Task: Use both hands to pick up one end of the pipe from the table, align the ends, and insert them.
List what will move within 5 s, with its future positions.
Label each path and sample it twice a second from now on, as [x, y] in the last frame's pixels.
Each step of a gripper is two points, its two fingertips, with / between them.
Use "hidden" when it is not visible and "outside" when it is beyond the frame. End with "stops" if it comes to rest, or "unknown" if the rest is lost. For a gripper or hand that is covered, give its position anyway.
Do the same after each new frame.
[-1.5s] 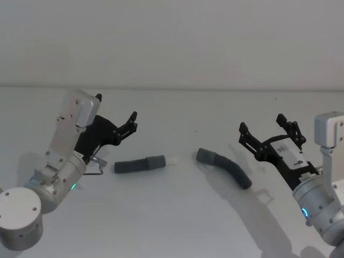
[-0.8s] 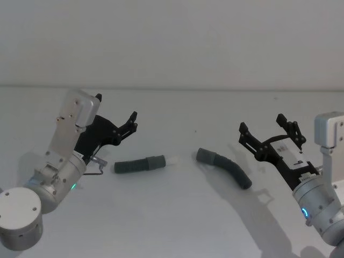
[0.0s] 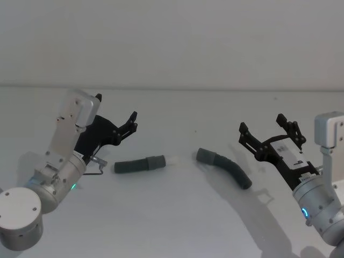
robot's left gripper: [101, 95]/[135, 113] [104, 93]/[138, 111] [123, 91]/[152, 113] [144, 99]/[166, 124] [155, 117]/[170, 143] [153, 138]/[160, 164] [148, 144]/[153, 171] [148, 142]/[153, 170] [149, 143]/[154, 171] [151, 146]/[155, 175] [152, 149]/[156, 178]
robot's right gripper: [243, 125]/[278, 116] [241, 125]/[276, 116] [227, 126]/[258, 112] [218, 136]/[242, 116] [221, 145]/[240, 125] [224, 148]/[242, 128] [222, 152]/[240, 133] [219, 151]/[238, 134] [220, 150]/[239, 134] [223, 156]/[243, 140] [223, 161]/[242, 144]

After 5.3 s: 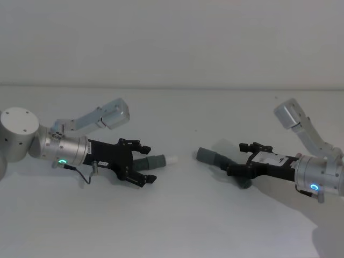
gray hose with white connector: [146, 164] [146, 164] [146, 164] [146, 164] [148, 166] [148, 166] [153, 159] [159, 140] [159, 128] [155, 126] [151, 126]
bent gray hose: [226, 165] [226, 165] [226, 165] [226, 165] [224, 169] [224, 169] [227, 161] [232, 141] [235, 123] [234, 119] [231, 120]
robot's left gripper: [151, 150]/[156, 178] [151, 150]/[156, 179] [151, 151]/[156, 179] [153, 153]/[157, 176] [153, 159]/[155, 170] [153, 159]/[155, 169] [156, 155]/[158, 166] [163, 132]/[165, 144] [166, 116]/[168, 129] [156, 116]/[156, 130] [153, 115]/[153, 129]
robot's right gripper: [222, 164]/[240, 146] [219, 172]/[236, 153] [218, 175]/[235, 157] [220, 173]/[232, 160] [224, 169]/[229, 164] [224, 169]/[229, 164] [225, 165]/[230, 160] [232, 143]/[237, 136] [235, 122]/[241, 115] [237, 124]/[243, 116] [236, 127]/[241, 118]

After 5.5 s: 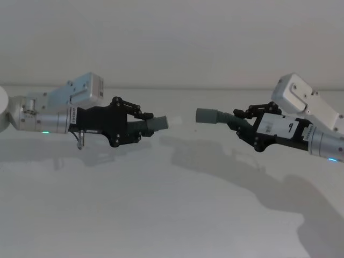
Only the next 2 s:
bent gray hose: [228, 121] [224, 124] [220, 127] [217, 127] [216, 127]
robot's right gripper: [230, 124]/[235, 114] [224, 127]/[229, 117] [220, 130]/[224, 119] [218, 130]/[222, 120] [217, 129]/[221, 119]

